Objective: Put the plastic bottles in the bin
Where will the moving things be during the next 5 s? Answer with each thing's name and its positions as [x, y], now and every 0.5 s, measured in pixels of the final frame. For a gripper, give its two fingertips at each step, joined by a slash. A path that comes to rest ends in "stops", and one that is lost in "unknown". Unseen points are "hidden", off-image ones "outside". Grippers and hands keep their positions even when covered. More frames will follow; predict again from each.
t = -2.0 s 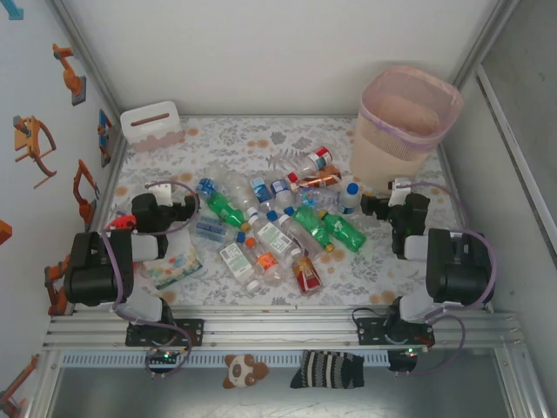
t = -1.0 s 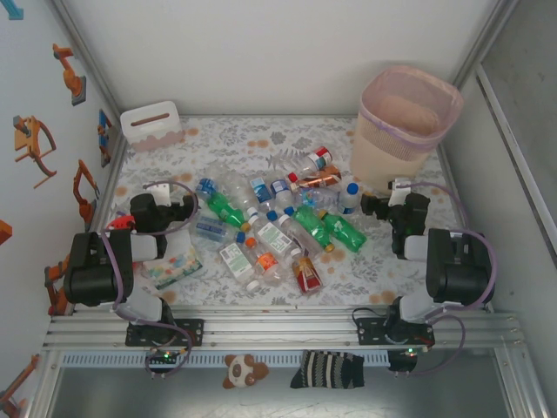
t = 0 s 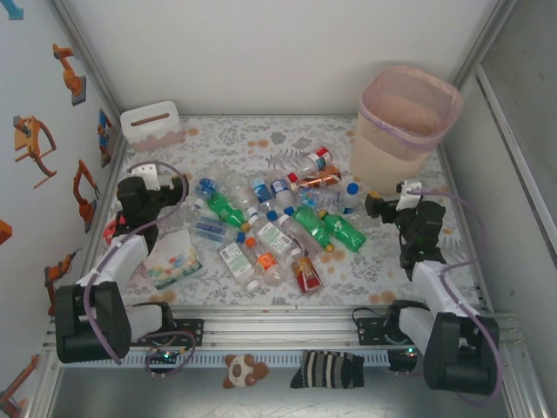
small clear bottle with blue cap: [349, 200] [349, 200] [349, 200] [349, 200] [350, 200] [357, 174] [366, 143] [374, 118] [380, 121] [387, 123] hidden
robot's right gripper: [371, 193]/[398, 190] [356, 203]/[378, 197] [339, 199]/[359, 189] [340, 198]/[360, 193] [338, 201]/[355, 199] [342, 199]/[357, 197] [351, 161]/[368, 160] [371, 102]/[389, 101] [403, 90]/[418, 96] [388, 111]/[399, 118] [374, 136]/[385, 143]

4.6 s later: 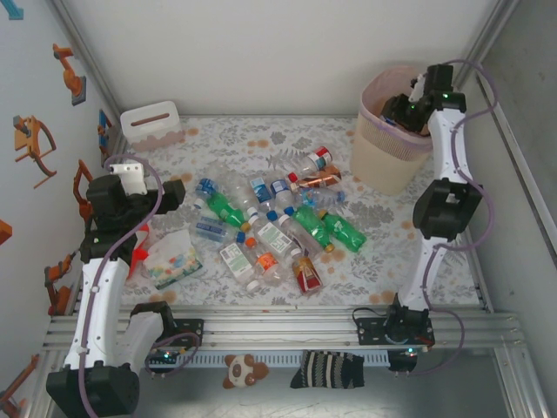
clear bottle with blue label and white cap: [209, 184] [209, 184] [209, 184] [209, 184] [209, 184] [209, 184] [208, 185] [199, 185] [196, 184] [195, 184] [199, 155]
robot's left gripper: [145, 185]/[176, 182] [145, 186]/[176, 183] [147, 188]/[178, 185] [157, 190]/[184, 187] [176, 191]/[200, 187] [186, 184]/[208, 183] [195, 188]/[216, 188] [192, 190]/[211, 189] [186, 190]/[205, 189] [188, 192]/[204, 190] [192, 166]/[207, 165]
robot's right gripper: [385, 115]/[396, 123] [373, 139]/[383, 147] [368, 145]/[384, 156] [380, 124]/[400, 135] [398, 109]/[421, 120] [401, 122]/[425, 132] [400, 127]/[424, 138] [397, 133]/[421, 144] [398, 133]/[421, 143] [398, 133]/[421, 143] [384, 131]/[401, 140]

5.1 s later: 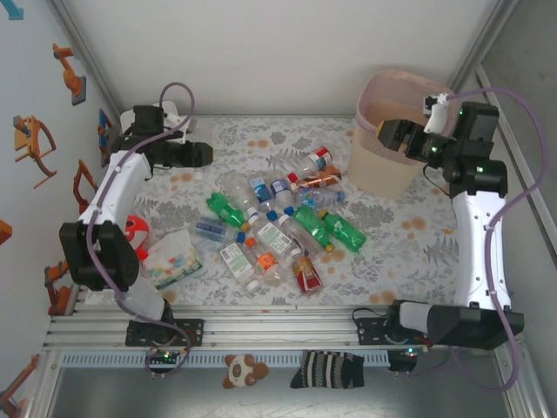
clear bottle with blue label and white cap: [200, 148] [229, 151] [258, 154] [270, 156] [272, 157] [283, 148] [296, 136] [309, 123] [351, 113] [401, 104] [393, 127]
robot's left gripper: [197, 158]/[211, 157] [232, 142]/[242, 149] [266, 154]/[269, 171] [277, 161]/[278, 180] [279, 163]/[279, 182] [279, 163]/[279, 183] [280, 162]/[279, 184] [256, 155]/[269, 182] [230, 167]/[253, 181] [227, 173]/[251, 183] [216, 182]/[242, 186]
robot's right gripper: [377, 130]/[394, 136] [324, 135]/[335, 124] [290, 152]/[296, 128] [263, 165]/[267, 138] [261, 166]/[263, 144] [263, 166]/[265, 144] [264, 163]/[266, 145] [287, 129]/[297, 115] [371, 72]/[389, 70] [396, 90]/[413, 94] [387, 129]/[401, 134]

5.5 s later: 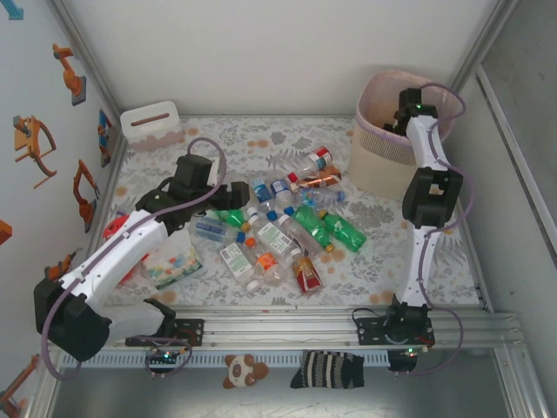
blue-tinted bottle with blue cap: [217, 230] [217, 230] [217, 230] [217, 230] [217, 230] [217, 230] [215, 226] [209, 215] [204, 205] [209, 193] [231, 179]
robot's left gripper: [214, 192]/[243, 191] [207, 201]/[234, 194] [202, 210]/[225, 197] [196, 227]/[211, 210] [198, 233]/[208, 214] [205, 231]/[213, 211] [205, 236]/[212, 216] [204, 235]/[209, 220] [194, 224]/[199, 209] [183, 178]/[191, 168] [227, 148]/[233, 152]
robot's right gripper: [381, 148]/[395, 153] [382, 139]/[403, 147] [397, 112]/[420, 121] [410, 100]/[435, 110] [409, 106]/[434, 116] [409, 106]/[434, 116] [409, 108]/[434, 118] [409, 110]/[434, 120] [413, 108]/[438, 118] [382, 116]/[400, 122] [328, 134]/[337, 124]

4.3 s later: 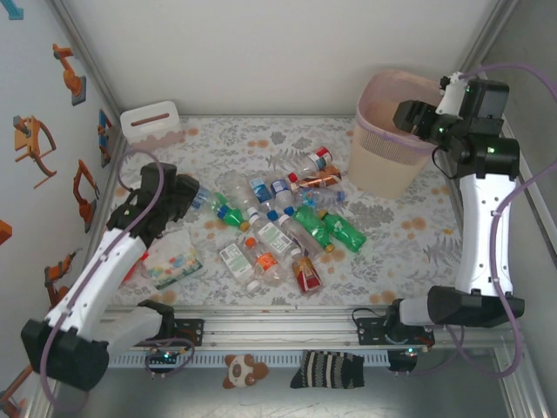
blue-tinted bottle with blue cap: [200, 199] [222, 185] [245, 171] [257, 166] [258, 167] [273, 154] [310, 120] [366, 101] [424, 104] hidden hidden
green bottle with yellow cap: [228, 212] [222, 216] [215, 221] stops
robot's left gripper: [182, 197]/[189, 184] [209, 155]/[216, 154] [246, 147]/[248, 157] [256, 152]/[256, 163] [257, 152]/[257, 164] [256, 149]/[257, 167] [230, 150]/[243, 168] [231, 156]/[246, 169] [235, 166]/[251, 176] [237, 171]/[253, 179] [238, 172]/[254, 179]
robot's right gripper: [398, 113]/[420, 121] [351, 122]/[364, 121] [301, 156]/[304, 137] [267, 177]/[266, 154] [261, 183]/[260, 166] [261, 180]/[260, 167] [290, 135]/[297, 127] [374, 90]/[388, 91] [418, 103]/[432, 106] [421, 120]/[435, 122] [408, 140]/[420, 142]

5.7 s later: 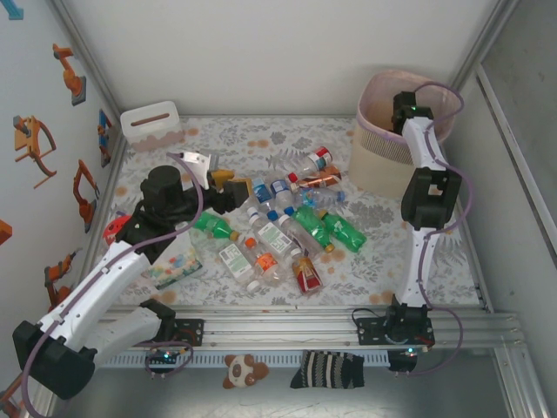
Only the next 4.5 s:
green bottle with yellow cap: [212, 224] [212, 224] [212, 224] [212, 224] [212, 224] [214, 222] [215, 220] [215, 217] [211, 202] [207, 185]
robot's left gripper: [232, 174]/[249, 181] [230, 180]/[247, 185] [225, 185]/[243, 185] [199, 200]/[217, 190] [187, 219]/[200, 202] [194, 227]/[203, 207] [202, 226]/[210, 208] [202, 223]/[209, 207] [195, 206]/[203, 190] [197, 163]/[208, 150]
robot's right gripper: [393, 155]/[412, 159] [400, 138]/[423, 143] [411, 116]/[436, 124] [408, 109]/[434, 117] [403, 120]/[429, 127] [401, 122]/[427, 130] [400, 122]/[426, 129] [400, 123]/[426, 129] [391, 121]/[415, 127] [357, 122]/[373, 125]

